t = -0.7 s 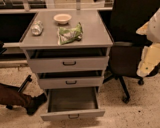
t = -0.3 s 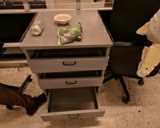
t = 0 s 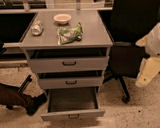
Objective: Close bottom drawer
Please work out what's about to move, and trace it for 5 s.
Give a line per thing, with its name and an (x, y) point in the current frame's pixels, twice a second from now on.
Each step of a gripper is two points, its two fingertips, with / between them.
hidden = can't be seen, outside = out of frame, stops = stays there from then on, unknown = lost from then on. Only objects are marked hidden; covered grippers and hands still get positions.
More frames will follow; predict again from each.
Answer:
white gripper with yellow fingers: (136, 44)/(139, 86) (127, 72)/(131, 110) (121, 85)/(125, 120) (113, 92)/(118, 124) (98, 104)/(107, 127) (98, 106)/(107, 127) (95, 108)/(105, 127) (88, 110)/(98, 127) (81, 113)/(91, 127) (76, 115)/(86, 127) (79, 114)/(87, 127)

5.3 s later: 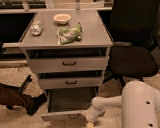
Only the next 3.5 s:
gray drawer with black handle: (73, 103) (73, 103) (73, 102) (73, 102) (73, 101) (73, 98) (72, 91) (72, 88)
white gripper with yellow fingers: (81, 113)/(89, 127) (83, 113)/(91, 127) (86, 114)/(93, 127) (86, 114)/(93, 127) (83, 115)/(90, 127) (80, 112)/(86, 126) (79, 104)/(84, 122) (78, 101)/(82, 120)

